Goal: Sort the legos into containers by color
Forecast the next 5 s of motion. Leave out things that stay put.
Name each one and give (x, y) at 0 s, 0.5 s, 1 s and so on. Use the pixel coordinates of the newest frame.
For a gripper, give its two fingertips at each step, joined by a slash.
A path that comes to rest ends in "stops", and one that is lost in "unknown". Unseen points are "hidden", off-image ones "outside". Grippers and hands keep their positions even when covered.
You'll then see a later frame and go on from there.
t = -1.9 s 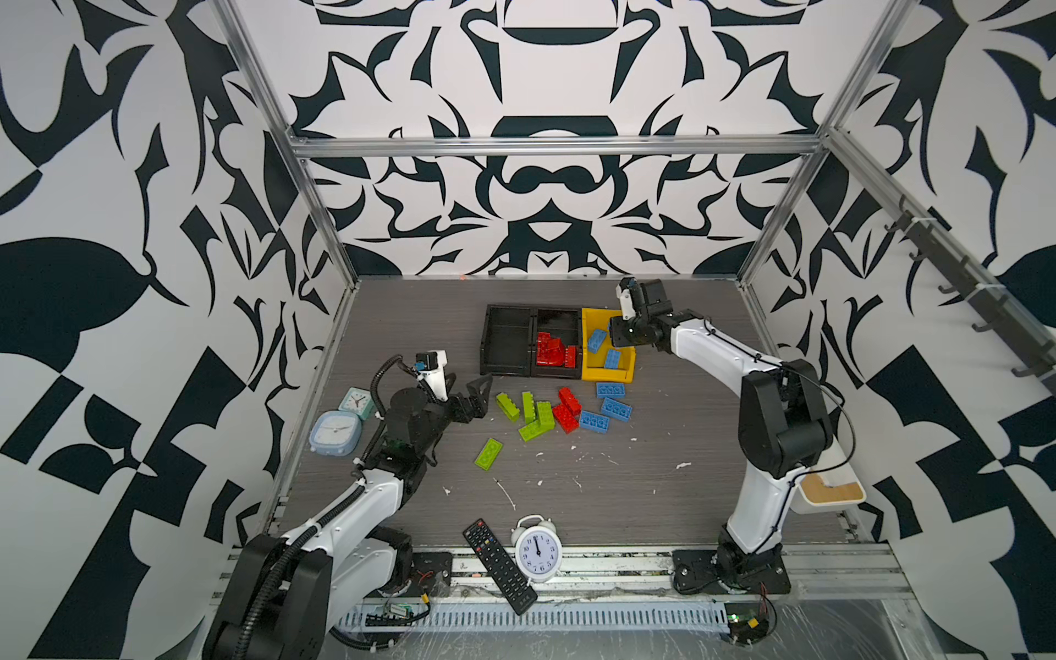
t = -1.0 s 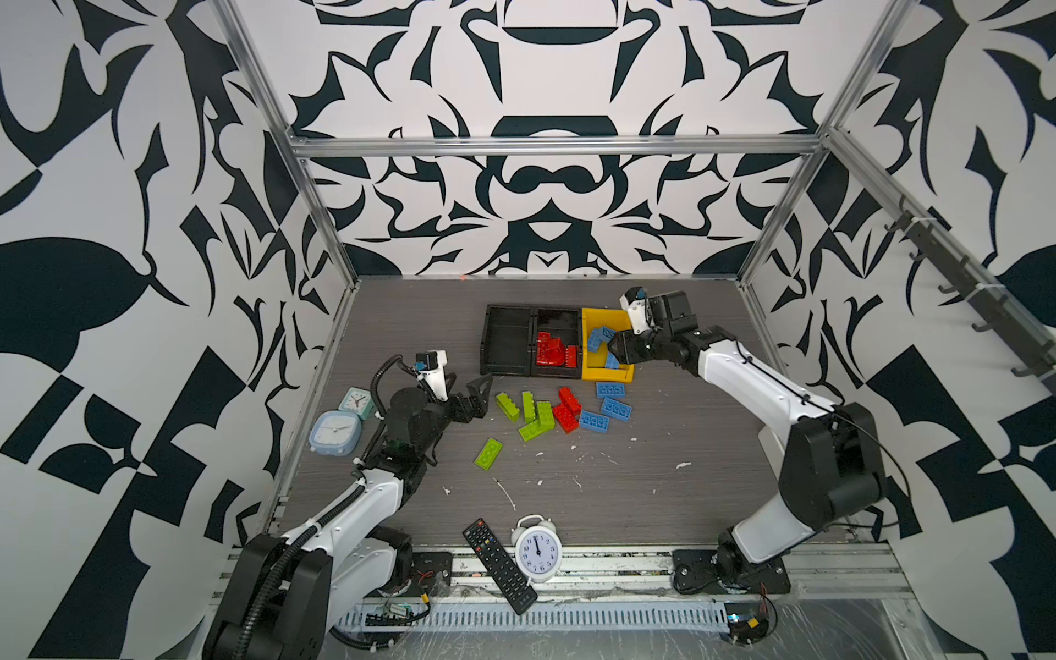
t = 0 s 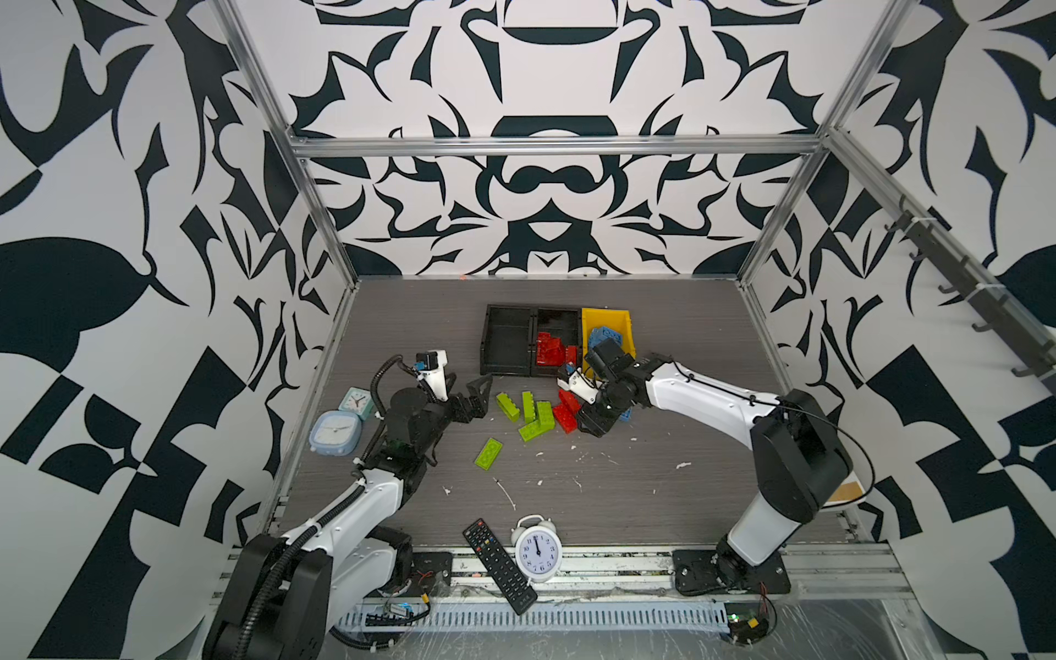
blue lego brick: hidden hidden hidden hidden hidden hidden (614, 337) (604, 338) (601, 345) (602, 354) (602, 356)
robot's right gripper: (579, 429)/(592, 412) (578, 428)/(591, 410) (579, 428)/(590, 413) (583, 429)/(591, 419) (586, 428)/(594, 419) (591, 390)/(601, 384) (610, 340)/(621, 337) (598, 332)/(610, 330) (597, 336)/(608, 335) (593, 334)/(613, 332) (615, 373)/(640, 369)

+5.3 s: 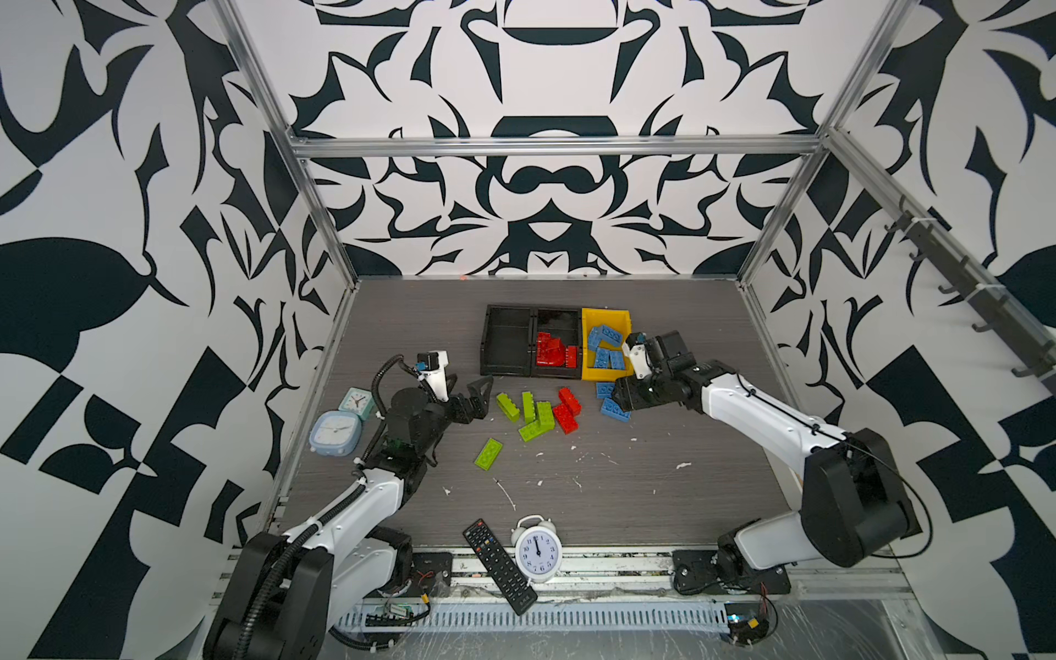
blue lego brick: (615, 409) (615, 409) (615, 409) (610, 417) (610, 417) (610, 417) (611, 416) (612, 413) (604, 370) (610, 336) (615, 340)
robot's right gripper: (612, 396)/(637, 391) (605, 403)/(629, 397) (600, 408)/(623, 403) (598, 418)/(619, 412) (604, 418)/(624, 412) (602, 418)/(618, 413) (604, 416)/(615, 412) (603, 413)/(614, 410) (599, 351)/(610, 350) (606, 330)/(616, 329) (604, 331)/(622, 329)

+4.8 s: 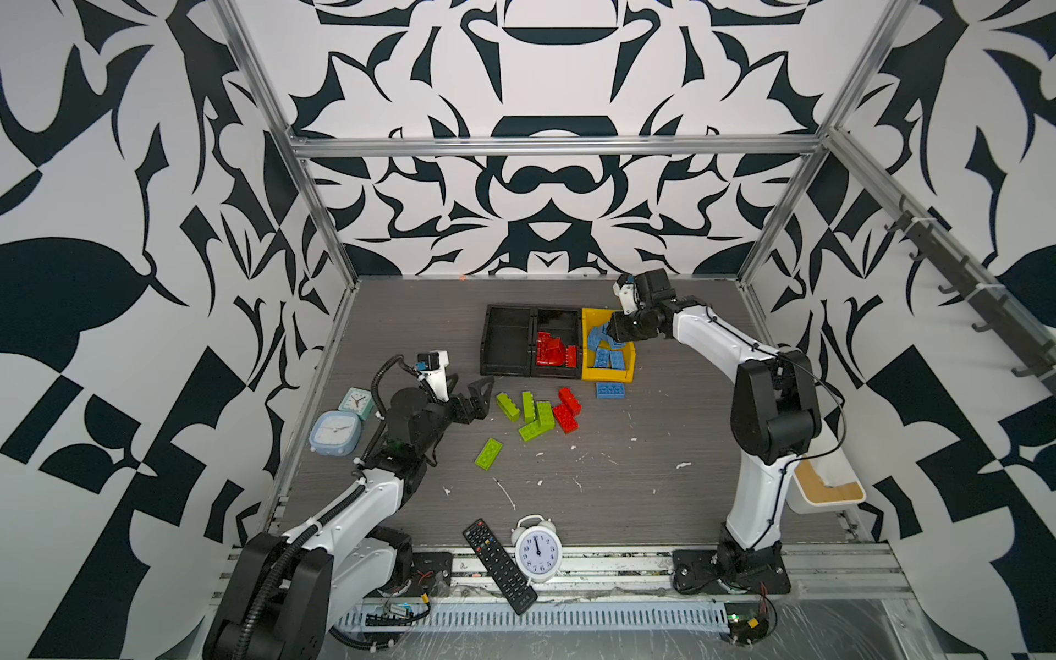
robot's right gripper: (607, 331)/(618, 330) (608, 333)/(630, 332) (612, 381)/(641, 379) (606, 392)/(637, 388) (598, 386)/(629, 382) (596, 392)/(627, 389) (592, 392)/(623, 387) (594, 392)/(622, 388) (597, 392)/(621, 389) (603, 404)/(628, 400) (605, 362)/(630, 358)

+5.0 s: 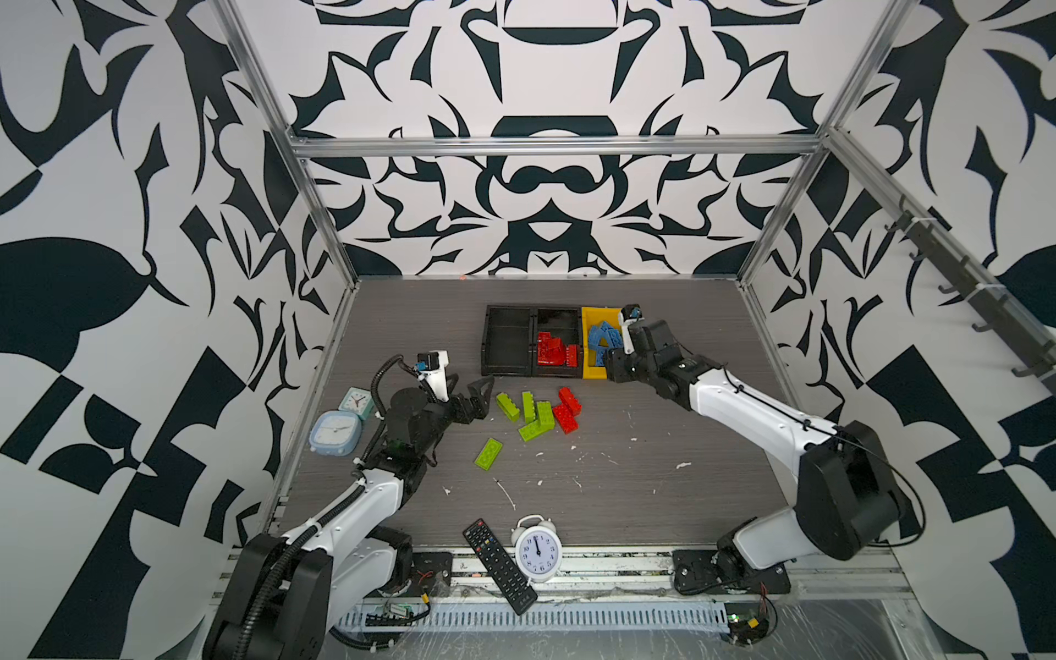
robot's right gripper: (605, 357)/(630, 354) (599, 325)/(622, 322) (595, 328)/(621, 324) (600, 339)/(624, 335) (576, 382)/(599, 371) (567, 394)/(590, 383) (561, 399)/(580, 390) (561, 399)/(577, 393) (563, 400)/(574, 396) stops

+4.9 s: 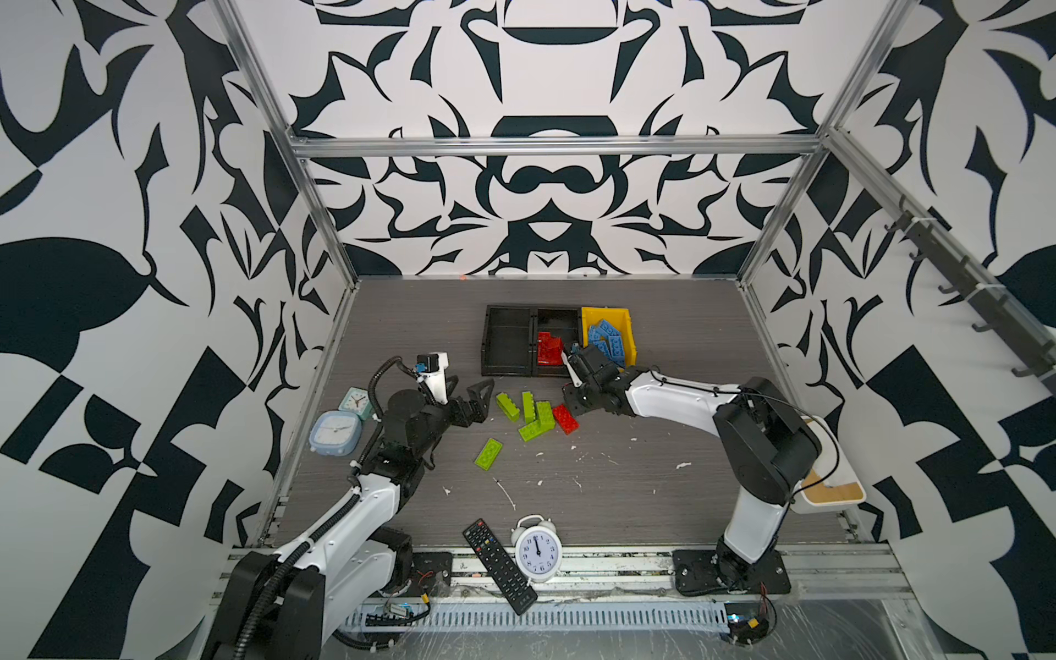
red lego brick: hidden (579, 384) (554, 338) (548, 340) hidden (559, 343) (559, 343) (559, 343) (559, 343) (559, 343) hidden
red lego brick: (564, 417) (564, 417) (564, 417) (564, 417) (564, 417) (564, 417) (564, 417) (564, 417) (564, 417) (566, 417) (561, 383)
robot's right gripper: (568, 398)/(576, 395) (575, 386)/(584, 383) (551, 339)/(560, 337) (545, 341)/(553, 339) (536, 335)/(555, 331) (540, 377)/(559, 369) (563, 426)/(582, 415) (560, 433)/(578, 421) (562, 430)/(574, 422) (564, 429)/(574, 422) (564, 397)/(574, 391)

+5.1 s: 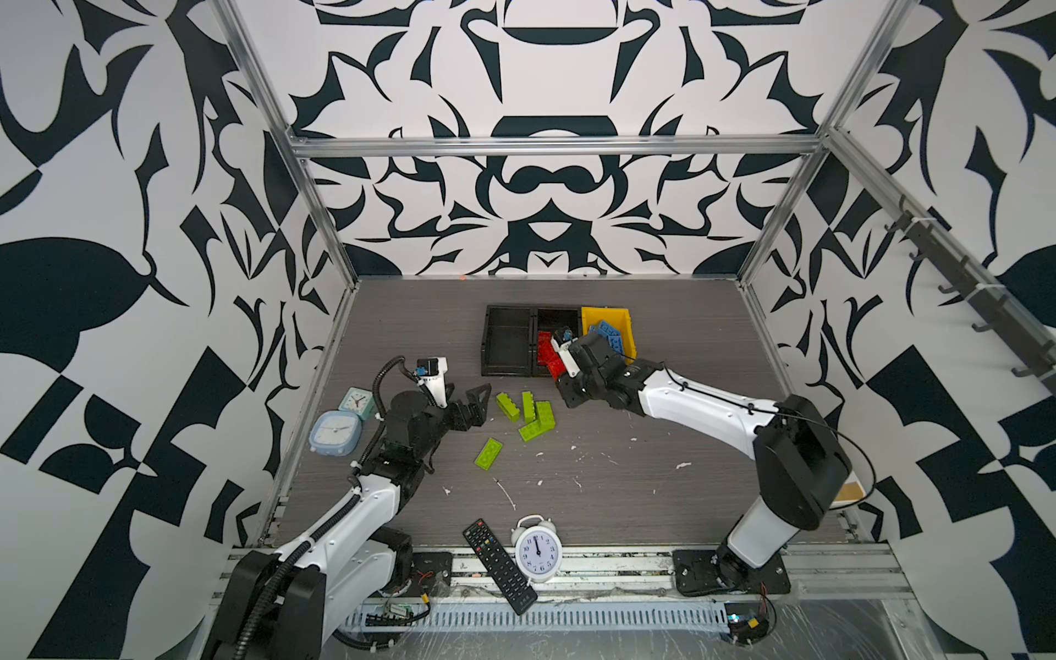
red lego brick: (559, 375) (549, 340) (553, 337) (561, 330) stops
green lego brick: (488, 454) (488, 454) (488, 454) (488, 454) (488, 454) (488, 454) (495, 459) (496, 459) (497, 459) (494, 457) (493, 416)
robot's left gripper: (454, 385)/(489, 386) (454, 385)/(489, 386) (453, 387)/(488, 387) (464, 387)/(503, 390) (476, 424)/(517, 432) (476, 447)/(516, 454) (489, 455)/(529, 459) (483, 455)/(514, 457) (487, 455)/(506, 456) (489, 453)/(503, 454) (495, 414)/(508, 416)
robot's right gripper: (557, 384)/(568, 379) (545, 348)/(557, 344) (540, 341)/(560, 337) (559, 354)/(583, 346) (631, 367)/(670, 357) (629, 381)/(667, 371) stops

